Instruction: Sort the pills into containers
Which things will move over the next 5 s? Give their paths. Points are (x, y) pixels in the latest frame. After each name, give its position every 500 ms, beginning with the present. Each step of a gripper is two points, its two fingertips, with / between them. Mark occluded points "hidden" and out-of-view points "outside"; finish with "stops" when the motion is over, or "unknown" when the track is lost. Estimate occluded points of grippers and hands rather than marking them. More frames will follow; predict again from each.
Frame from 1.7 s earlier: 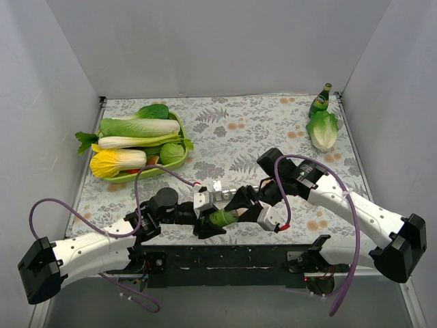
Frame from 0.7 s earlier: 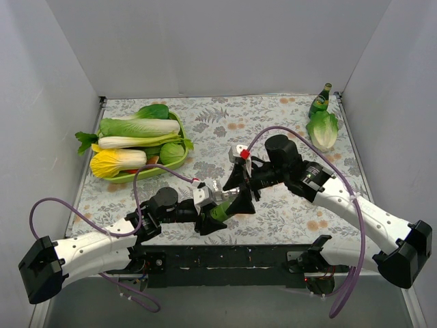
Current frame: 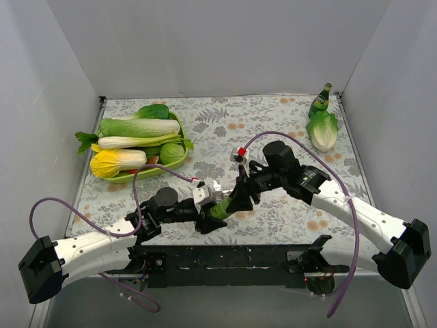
green pill bottle: (221, 210) (221, 213) (221, 215) (220, 216) (218, 212) (215, 208) (216, 206) (219, 206) (220, 205) (199, 182) (177, 159)
green bottle cap: (230, 204) (233, 208) (234, 211) (235, 207) hidden hidden (298, 177) stops
robot's left gripper: (224, 210)/(227, 223) (225, 212)/(228, 225) (225, 213)/(227, 227) (224, 217)/(225, 230) (221, 211)/(224, 224) (219, 207)/(223, 220) (220, 206)/(224, 218) (225, 207)/(228, 220) (226, 206)/(229, 219) (195, 132)/(203, 139) (188, 126)/(194, 141)
robot's right gripper: (226, 209)/(228, 200) (230, 215)/(226, 201) (233, 217)/(226, 204) (236, 218)/(228, 205) (263, 167)/(267, 157) (291, 181)/(298, 175) (290, 178)/(303, 166) (260, 177)/(259, 152) (255, 193)/(249, 169) (256, 190)/(255, 170) (263, 184)/(265, 164)

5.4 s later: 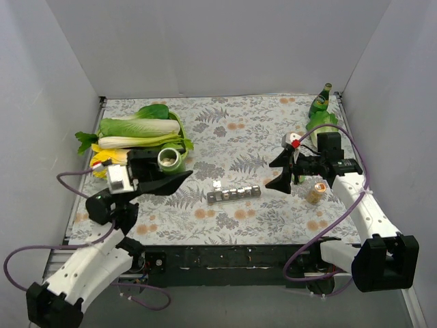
green pill bottle: (171, 162) (191, 184) (203, 189) (203, 195) (204, 199) (206, 198) (206, 198) (206, 197) (206, 197) (206, 196) hidden
robot's left gripper: (188, 151)/(193, 168) (200, 181)/(204, 193) (205, 192)/(211, 202) (202, 199)/(206, 208) (202, 202)/(205, 212) (203, 201)/(205, 212) (201, 198)/(204, 209) stops
robot's right gripper: (265, 184)/(269, 165) (266, 187)/(270, 168) (266, 191)/(271, 172) (268, 198)/(273, 179) (268, 199)/(272, 179) stops

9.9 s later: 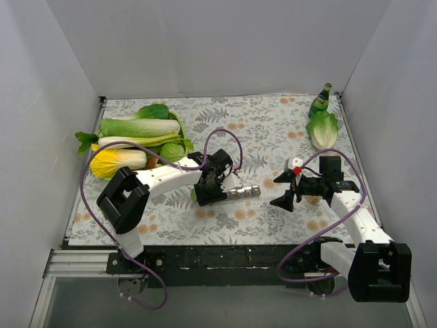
green pill bottle: (203, 195) (203, 195) hidden (208, 186) (199, 190) (199, 198) (197, 203) (198, 203) (206, 207) (216, 210) (217, 209)
green bottle cap: hidden hidden hidden hidden (298, 178) (298, 178) hidden hidden (265, 174) (231, 198) (228, 199)
robot's left gripper: (200, 194)/(203, 205) (200, 195)/(204, 206) (199, 192)/(204, 203) (207, 184)/(213, 196) (210, 182)/(214, 198) (211, 190)/(214, 206) (208, 196)/(211, 211) (208, 197)/(211, 212) (215, 206)/(216, 219) (222, 211)/(223, 224) (225, 209)/(227, 222)
robot's right gripper: (269, 201)/(274, 181) (269, 201)/(274, 181) (270, 201)/(274, 180) (270, 204)/(273, 182) (287, 175)/(289, 153) (295, 182)/(300, 165) (295, 185)/(301, 170) (294, 184)/(299, 174) (265, 181)/(262, 168) (234, 207)/(224, 194) (229, 209)/(220, 195)

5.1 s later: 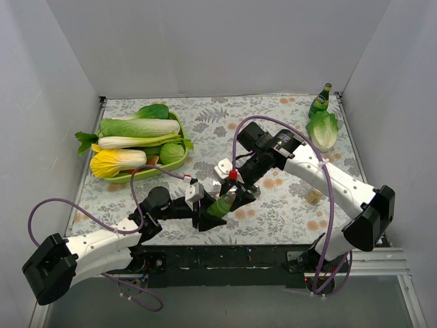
green pill bottle: (218, 208) (217, 204) (215, 198) (214, 193) (211, 184) (208, 179) (210, 189) (212, 195) (214, 200) stops
green bottle cap: (227, 200) (225, 195) (222, 190) (219, 185) (216, 176) (213, 170) (217, 181) (219, 187) (222, 193) stops
robot's left gripper: (226, 208)/(227, 220) (225, 204)/(227, 215) (223, 203)/(226, 215) (215, 192)/(222, 202) (211, 180)/(220, 189) (212, 175)/(221, 185) (216, 187)/(221, 200) (221, 198)/(224, 211) stops
robot's right gripper: (229, 210)/(220, 197) (226, 206)/(219, 193) (224, 207)/(219, 194) (214, 191)/(218, 184) (209, 177)/(215, 173) (211, 185)/(214, 177) (229, 185)/(220, 162) (229, 207)/(212, 186) (225, 203)/(214, 189) stops

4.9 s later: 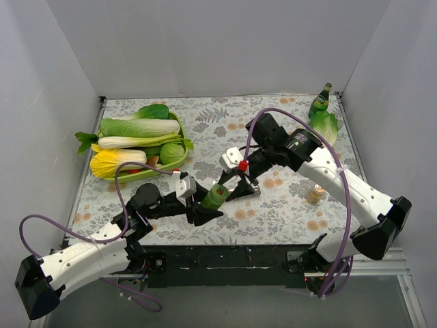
green pill bottle: (214, 199) (214, 200) (214, 201) (215, 207) (215, 209) (211, 199) (209, 197) (208, 195) (206, 191) (207, 191) (210, 201)
green bottle cap: (220, 191) (221, 193) (221, 193) (223, 199) (222, 201) (217, 191) (214, 188) (213, 187) (212, 183) (212, 183) (217, 194)
robot's left gripper: (221, 198)/(224, 211) (220, 198)/(224, 212) (221, 200)/(224, 213) (223, 207)/(224, 221) (222, 209)/(223, 223) (216, 199)/(220, 212) (212, 195)/(218, 207) (211, 195)/(217, 206) (209, 190)/(216, 201) (211, 186)/(218, 197) (217, 199)/(220, 213)
robot's right gripper: (224, 200)/(217, 187) (223, 208)/(211, 188) (221, 205)/(212, 190) (224, 213)/(212, 199) (222, 215)/(211, 200) (215, 203)/(211, 189) (211, 197)/(210, 184) (209, 197)/(209, 186) (206, 196)/(210, 186) (213, 201)/(209, 184) (232, 198)/(220, 173)

